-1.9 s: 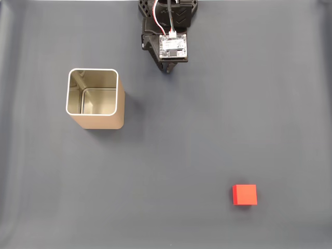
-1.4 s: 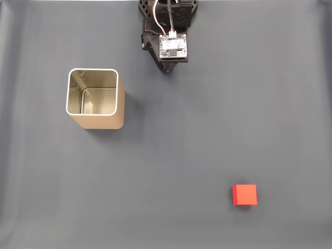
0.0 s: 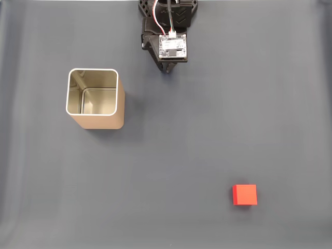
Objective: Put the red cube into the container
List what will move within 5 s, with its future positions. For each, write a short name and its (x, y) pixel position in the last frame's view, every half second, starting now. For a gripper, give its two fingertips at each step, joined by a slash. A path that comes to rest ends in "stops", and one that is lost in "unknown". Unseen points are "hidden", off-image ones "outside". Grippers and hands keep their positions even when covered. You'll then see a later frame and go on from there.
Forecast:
red cube: (245, 195) (245, 195) (245, 195) (245, 195) (245, 195) (245, 195) (245, 195) (245, 195) (245, 195) (240, 190) (229, 177)
black gripper: (162, 71)/(168, 72) (159, 84)/(166, 86) (179, 96)/(186, 96) (201, 130)/(210, 129) (220, 168)/(244, 157) (231, 196)/(277, 171) (236, 205)/(285, 184) (237, 205)/(287, 188) (237, 205)/(274, 192) (233, 199)/(254, 191) (224, 184)/(245, 176)

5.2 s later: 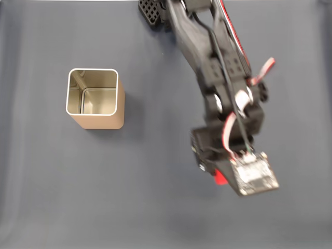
red cube: (225, 172) (146, 114) (97, 82) (86, 86) (85, 92) (106, 102) stops
black gripper: (220, 178)/(241, 170) (132, 115)/(160, 116) (83, 81)/(112, 90) (73, 84)/(99, 95) (73, 89)/(97, 102) (77, 87)/(105, 104) (77, 87)/(118, 110) (81, 92)/(116, 111) (131, 97)/(148, 104) (162, 93)/(170, 94) (161, 85)/(168, 86)

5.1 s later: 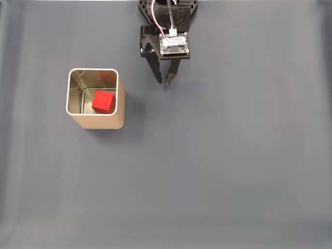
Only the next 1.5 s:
black gripper: (160, 83)/(167, 85) (159, 73)/(165, 75) stops

